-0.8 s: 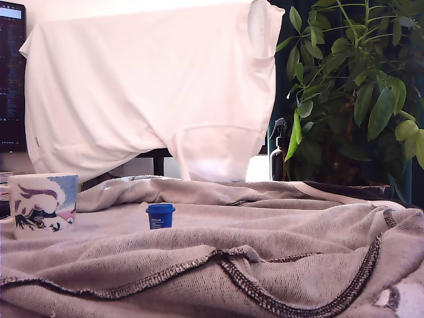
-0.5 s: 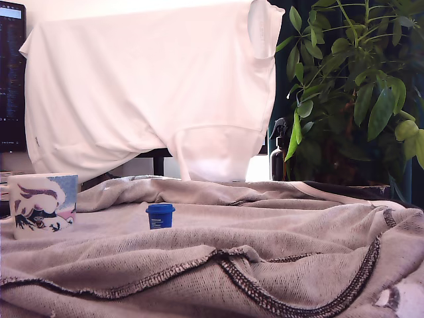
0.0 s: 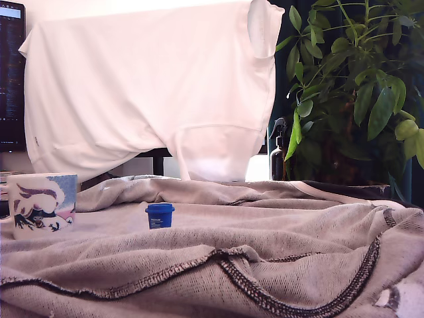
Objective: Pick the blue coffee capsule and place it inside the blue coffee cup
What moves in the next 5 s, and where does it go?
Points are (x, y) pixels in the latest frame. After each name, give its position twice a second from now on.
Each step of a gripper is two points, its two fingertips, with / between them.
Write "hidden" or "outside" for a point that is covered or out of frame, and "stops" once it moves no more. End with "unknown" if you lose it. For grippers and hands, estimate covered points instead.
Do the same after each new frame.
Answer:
blue coffee capsule: (160, 218) (160, 218) (160, 218) (160, 218) (160, 218) hidden hidden (161, 210) (150, 175) (97, 129) (52, 138)
gripper: outside (19, 77)/(20, 77) (64, 103)/(65, 101) (119, 129)/(140, 116) (131, 189)/(173, 179) (150, 222)/(191, 217) (148, 229)/(182, 228) (162, 222)/(177, 222) (157, 156)/(170, 153) (93, 127)/(108, 123) (43, 148)/(60, 145)

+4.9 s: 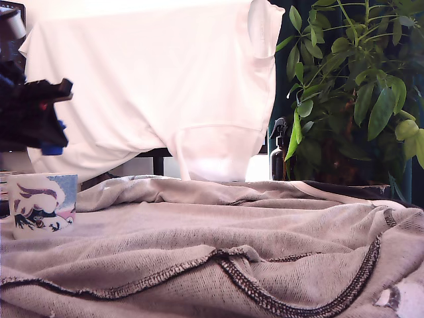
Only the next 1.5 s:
gripper: (51, 146)/(67, 144) (31, 159)/(50, 157) (23, 166)/(57, 162) (23, 108)/(33, 107)

